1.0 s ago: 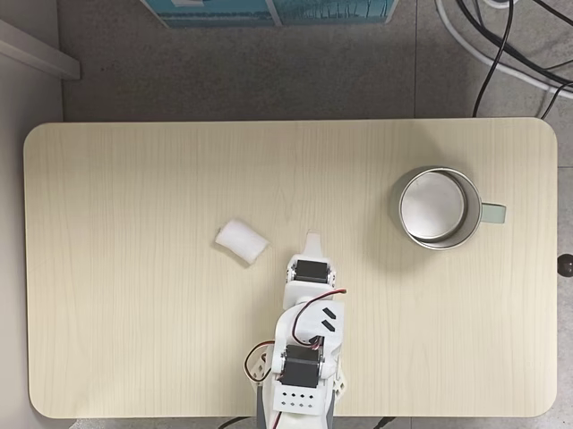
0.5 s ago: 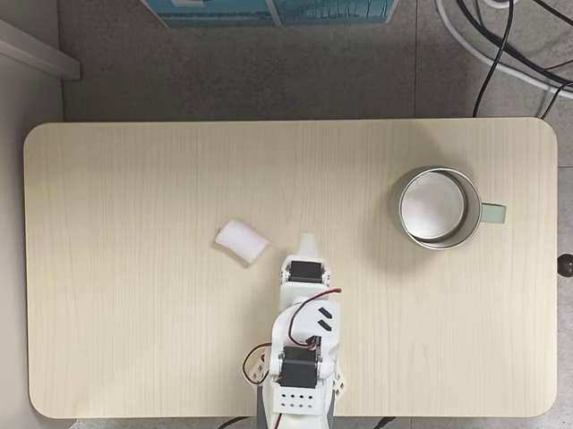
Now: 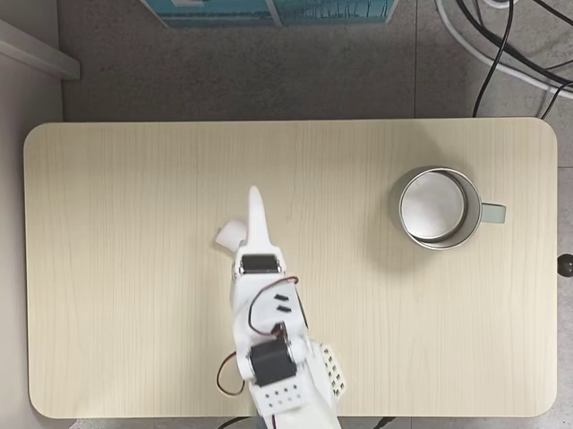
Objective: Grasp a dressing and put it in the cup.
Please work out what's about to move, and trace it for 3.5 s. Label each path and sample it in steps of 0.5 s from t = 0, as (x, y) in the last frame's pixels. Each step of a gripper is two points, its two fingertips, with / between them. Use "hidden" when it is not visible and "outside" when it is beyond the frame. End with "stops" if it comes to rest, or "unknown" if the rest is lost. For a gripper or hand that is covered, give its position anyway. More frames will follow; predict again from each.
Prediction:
white gauze dressing roll: (242, 242) hidden hidden hidden hidden hidden hidden (437, 221)
white robot gripper: (253, 187)/(261, 248) (235, 178)/(240, 252) (236, 192)/(242, 259) (239, 216)/(243, 257) (246, 231)/(247, 248) (258, 213)/(260, 230) (353, 210)/(350, 226) (440, 214)/(434, 229)

